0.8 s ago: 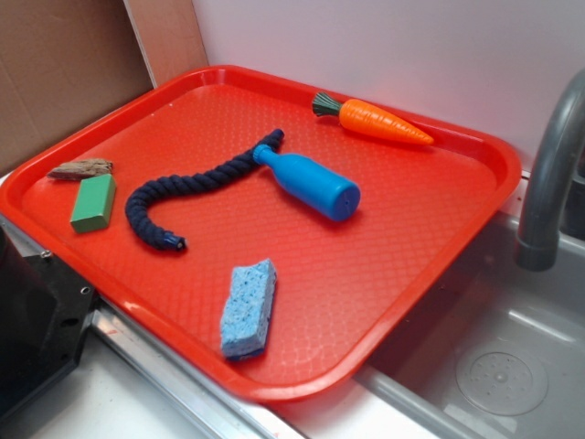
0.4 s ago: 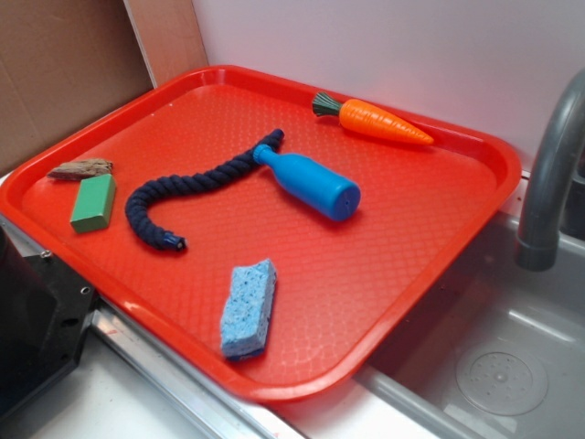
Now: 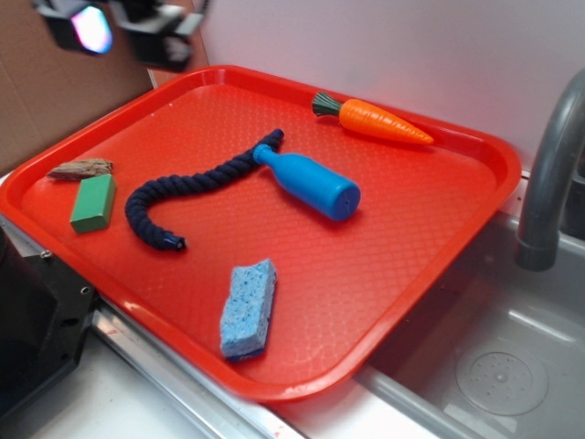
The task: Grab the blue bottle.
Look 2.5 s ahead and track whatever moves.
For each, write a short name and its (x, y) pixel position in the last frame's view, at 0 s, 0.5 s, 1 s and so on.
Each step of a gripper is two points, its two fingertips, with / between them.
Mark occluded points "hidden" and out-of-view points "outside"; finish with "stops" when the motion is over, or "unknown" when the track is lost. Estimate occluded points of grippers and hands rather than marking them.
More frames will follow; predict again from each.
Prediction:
blue plastic bottle: (310, 183) (310, 183) (307, 180) (274, 160) (190, 36) (133, 0)
robot's right gripper: (105, 63)/(169, 74) (236, 139)/(308, 128) (281, 190)/(351, 182) (256, 197)/(315, 194) (173, 64)/(219, 68) outside

